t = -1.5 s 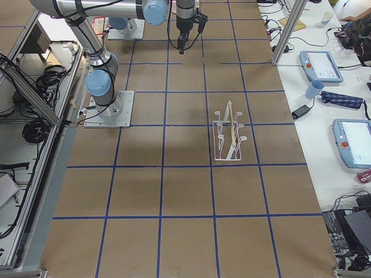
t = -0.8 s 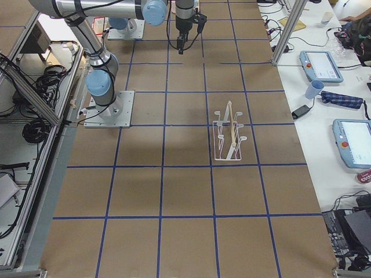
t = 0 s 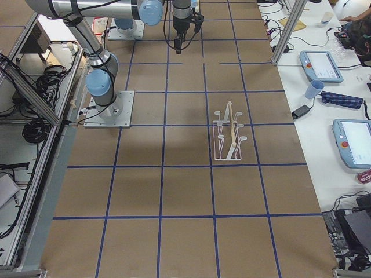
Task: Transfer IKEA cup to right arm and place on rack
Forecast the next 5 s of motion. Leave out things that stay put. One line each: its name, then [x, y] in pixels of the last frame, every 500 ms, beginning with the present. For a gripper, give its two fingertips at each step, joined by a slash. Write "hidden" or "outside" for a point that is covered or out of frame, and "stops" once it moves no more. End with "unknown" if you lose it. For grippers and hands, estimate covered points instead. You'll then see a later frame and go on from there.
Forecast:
robot's left gripper: outside outside outside outside outside outside/[193, 2] [198, 3]/[195, 3] [196, 2]/[195, 2] outside outside outside
robot's right gripper: [183, 42]/[179, 54] [184, 42]/[179, 54] [184, 44]/[179, 56] [183, 46]/[179, 57] [183, 45]/[178, 57] [182, 44]/[177, 56] [179, 42]/[175, 54] [180, 39]/[175, 52] [183, 21]/[179, 37] outside/[184, 9] outside

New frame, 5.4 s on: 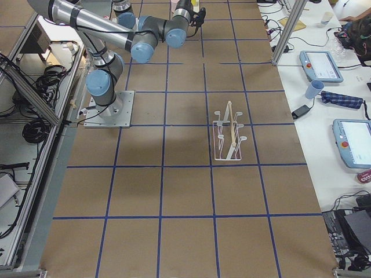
robot's right gripper: outside outside/[186, 2] outside outside outside outside outside outside outside outside outside

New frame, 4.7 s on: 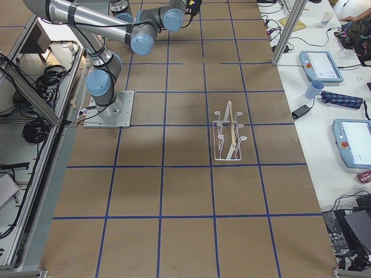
light blue cup: hidden hidden [194, 3] [197, 17] [199, 32] [199, 51] [199, 70] [204, 84] [210, 98] [213, 103] [216, 108]
robot's right gripper: outside outside outside/[188, 12] [193, 16]/[188, 28] [199, 25]/[193, 36] [197, 45]/[194, 55] [199, 65]/[198, 74] [204, 83]/[205, 93] [208, 93]/[209, 103] [212, 100]/[214, 110] [214, 103]/[216, 113]

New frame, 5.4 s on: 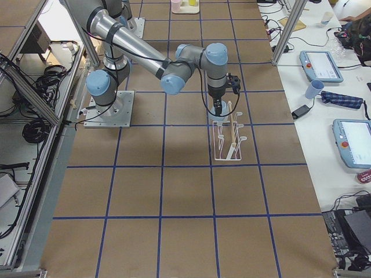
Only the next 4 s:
light blue cup: [218, 111] [218, 113] [217, 116] stops
robot's right gripper: [216, 106]/[218, 116] [216, 108]/[217, 118] [215, 111]/[217, 121] [214, 111]/[216, 123] [213, 104]/[215, 119] [196, 76]/[196, 91] [186, 50]/[184, 64] [182, 36]/[180, 49] [185, 36]/[182, 49]

